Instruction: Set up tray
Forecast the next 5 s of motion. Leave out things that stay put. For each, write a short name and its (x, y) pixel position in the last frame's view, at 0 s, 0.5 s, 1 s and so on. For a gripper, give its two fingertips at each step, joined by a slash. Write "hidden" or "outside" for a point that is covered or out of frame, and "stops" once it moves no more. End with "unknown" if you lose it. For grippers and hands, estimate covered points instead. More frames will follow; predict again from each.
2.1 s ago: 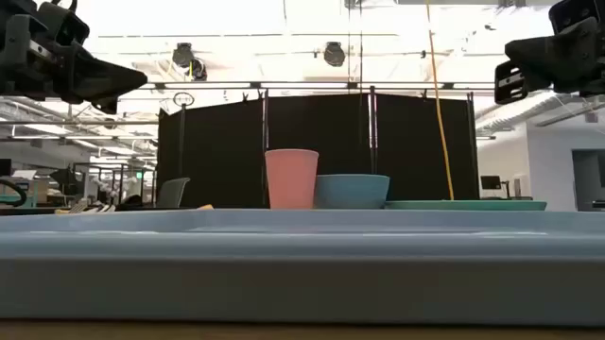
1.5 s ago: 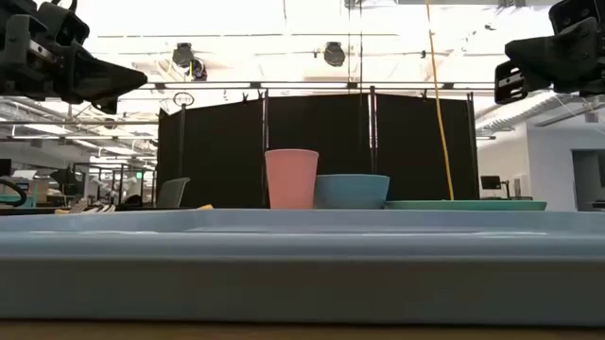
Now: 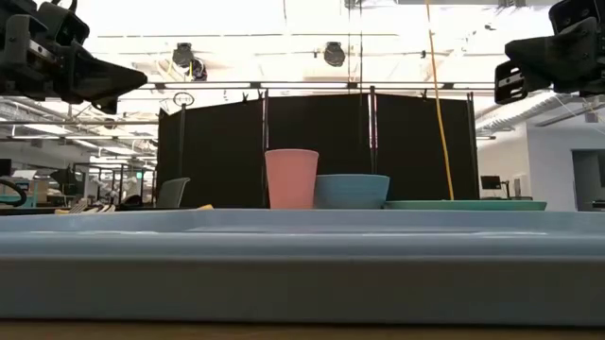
green plate: (465, 207) (465, 207) (465, 207) (465, 207) (465, 207) (465, 207) (465, 207) (465, 207) (465, 206) (459, 202) (443, 192)
robot's left gripper: (147, 80)/(145, 78) (147, 80)/(145, 78) (147, 80)/(145, 78) (148, 73)/(145, 71) (152, 78)/(151, 75) (152, 79)/(151, 77) (152, 89)/(151, 88) stops
robot's right gripper: (509, 56)/(509, 56) (509, 56)/(509, 56) (509, 54)/(509, 54) (488, 50)/(488, 50) (452, 86)/(452, 86) (453, 128)/(453, 128) (456, 166)/(464, 162) (458, 193)/(467, 191) (474, 209)/(484, 206) (477, 217)/(479, 215) (476, 197)/(476, 197)

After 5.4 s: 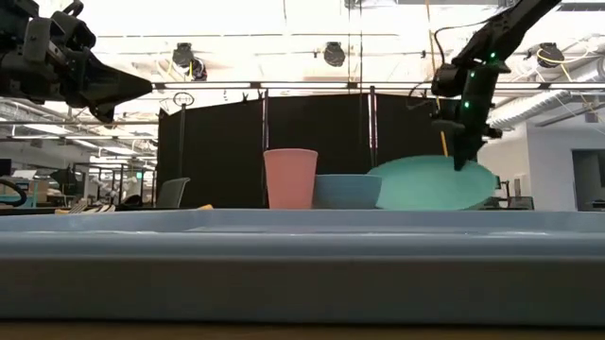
green plate: (431, 184) (402, 116) (407, 62) (503, 91) (540, 174) (526, 195) (520, 208) stops
robot's left gripper: (153, 89)/(151, 86) (153, 88)/(151, 86) (153, 88)/(151, 86) (153, 88)/(151, 85) (153, 88)/(151, 85) (153, 88)/(151, 85) (152, 88)/(151, 85) (152, 89)/(151, 86) (152, 91)/(150, 88) (151, 89)/(150, 86) (187, 34)/(187, 31)
robot's right gripper: (459, 168)/(460, 168) (446, 125)/(446, 125) (423, 69)/(423, 70) (468, 87)/(468, 87) (492, 150)/(492, 150) (480, 194)/(480, 194) (474, 194)/(467, 194) (440, 115)/(431, 121) (468, 16)/(467, 16) (471, 45)/(471, 45) (480, 49)/(480, 49)

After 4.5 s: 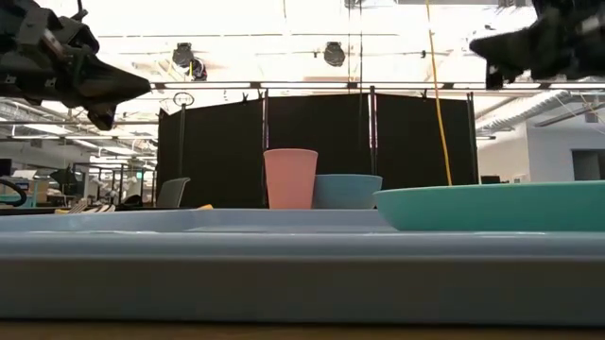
blue bowl: (344, 193) (344, 193) (344, 193) (344, 193) (344, 193) (344, 193) (342, 180) (329, 118) (316, 56) (308, 9) (318, 21)
robot's left gripper: (151, 89)/(150, 86) (187, 34)/(187, 31) (326, 40)/(327, 38) (350, 129)/(359, 129) (361, 164)/(374, 168) (358, 186)/(372, 190) (363, 198)/(370, 201) (372, 192)/(373, 192) (372, 66)/(372, 66) outside (219, 5)/(218, 4)
robot's right gripper: (471, 45)/(471, 45) (480, 49)/(480, 49) (481, 39)/(481, 39) stops

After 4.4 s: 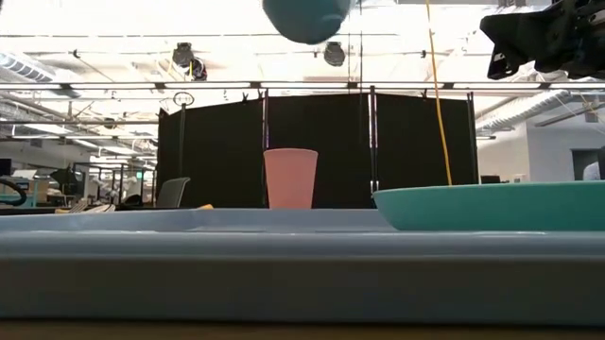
blue bowl: (306, 7) (316, 18) (325, 30) (347, 44) (418, 66) (489, 88) (523, 108) (533, 128) (542, 148) (545, 155) (545, 154)
robot's left gripper: outside outside (257, 15)/(257, 14) (359, 33)/(359, 33) (457, 43)/(457, 43) (515, 103)/(515, 103) (535, 139)/(535, 139) (526, 149)/(525, 149) (529, 172)/(528, 173) (538, 164)/(525, 176) (395, 104)/(373, 107)
robot's right gripper: (482, 37)/(482, 37) (482, 40)/(482, 40) (473, 47)/(473, 47) (457, 66)/(457, 66) (455, 72)/(455, 72) (456, 68)/(456, 68) (455, 71)/(455, 71) (454, 78)/(454, 78) stops

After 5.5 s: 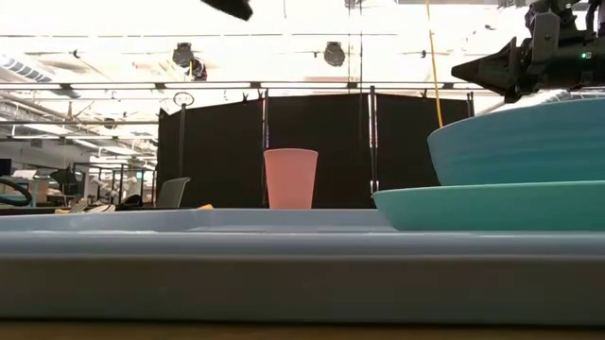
pink cup: (291, 180) (291, 180) (291, 180) (291, 180) (291, 180) (291, 180) (293, 180) (301, 178) (297, 124) (315, 73) (331, 151)
robot's left gripper: (256, 21)/(256, 21) (185, 60)/(185, 60) (169, 113)/(168, 113) (176, 104)/(175, 103) (173, 117)/(173, 116) (172, 124)/(171, 124) stops
robot's right gripper: (453, 83)/(453, 83) (454, 77)/(454, 77) (454, 82)/(454, 82) (399, 66)/(399, 66) (315, 77)/(315, 78) (296, 119)/(289, 119) (299, 152)/(294, 150) (298, 186)/(294, 184) (303, 126)/(303, 126) (331, 78)/(331, 78) (352, 154)/(351, 154)

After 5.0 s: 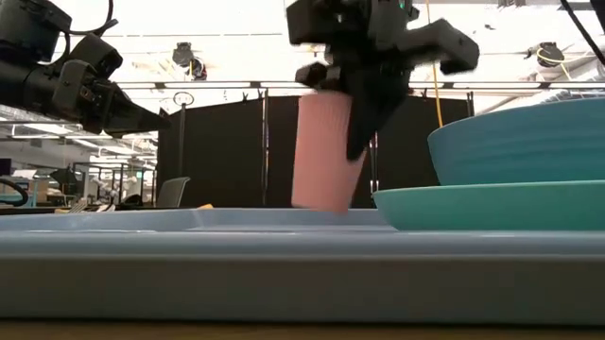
pink cup: (331, 151) (341, 171) (351, 172) (341, 169) (332, 168) (327, 170) stops
robot's left gripper: (172, 124)/(171, 123) (171, 125)/(171, 124) (171, 125)/(171, 124) (171, 125)/(171, 125) (171, 125)/(171, 125) (171, 125)/(171, 125) (171, 126)/(170, 126) (170, 127)/(170, 127) (170, 129)/(169, 129) (175, 111)/(175, 109) (189, 124)/(189, 124)
robot's right gripper: (352, 154)/(351, 154) (370, 177)/(370, 177) (379, 173)/(379, 173) (362, 170)/(362, 170) (355, 170)/(354, 170) (361, 169)/(348, 167) (362, 130)/(342, 127) outside/(336, 1) outside (445, 33)/(445, 33) (438, 79)/(438, 79)

